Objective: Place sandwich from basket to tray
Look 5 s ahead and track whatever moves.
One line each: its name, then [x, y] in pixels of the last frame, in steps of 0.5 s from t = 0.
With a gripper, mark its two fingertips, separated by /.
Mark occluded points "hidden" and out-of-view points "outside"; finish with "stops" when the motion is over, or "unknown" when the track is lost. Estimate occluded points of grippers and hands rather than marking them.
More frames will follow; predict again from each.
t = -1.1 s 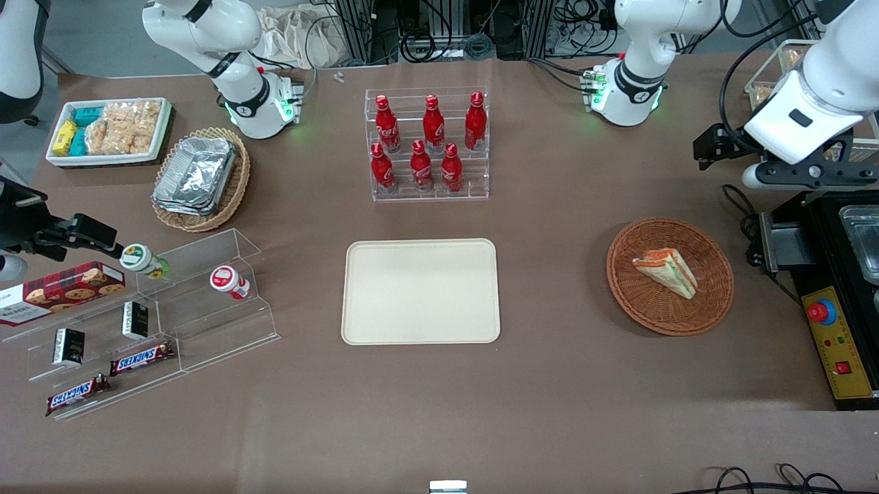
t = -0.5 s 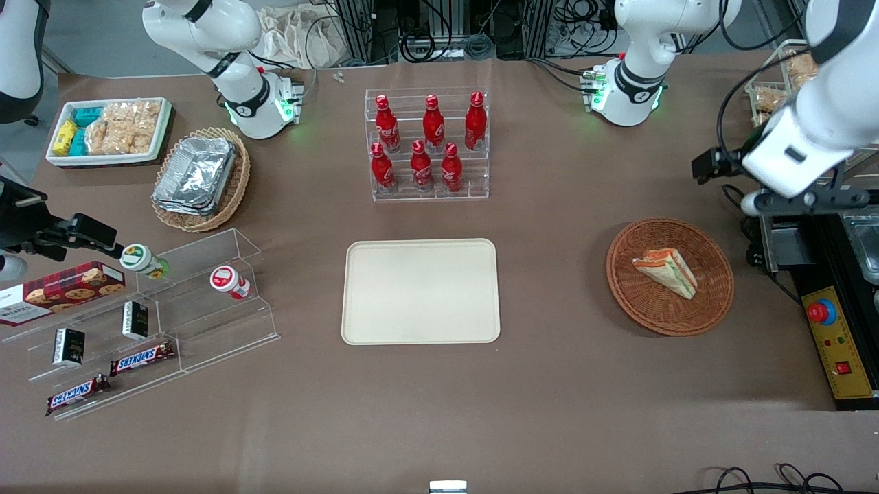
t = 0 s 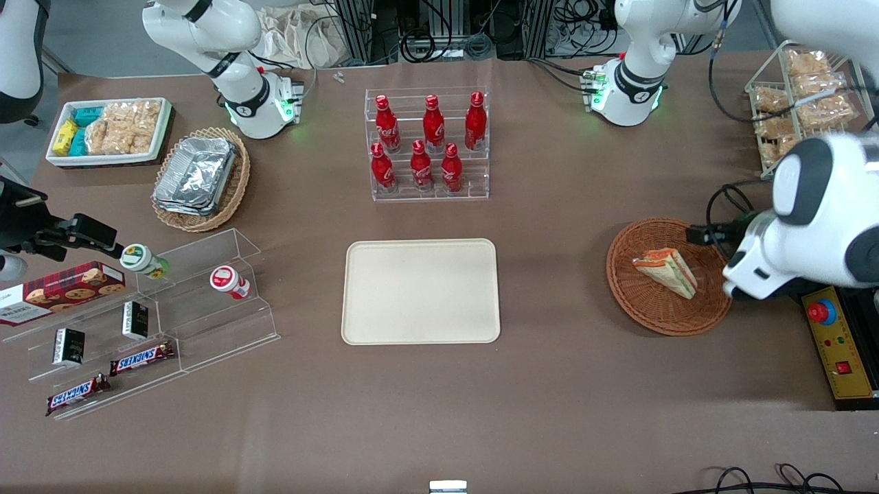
wrapped triangular sandwich: [668, 270] [668, 270] [668, 270] [668, 270] [668, 267] [626, 260] [541, 262] [500, 279] [483, 288] stops
gripper: [693, 231]/[740, 223] [694, 253]/[731, 239] [678, 264]/[708, 243] [661, 272]/[688, 250] [660, 267]/[671, 258] [643, 237]/[650, 233] [523, 243]/[529, 243] [488, 257]/[494, 258] [471, 268]/[483, 269] [453, 273]/[490, 274] [491, 263]/[535, 260]

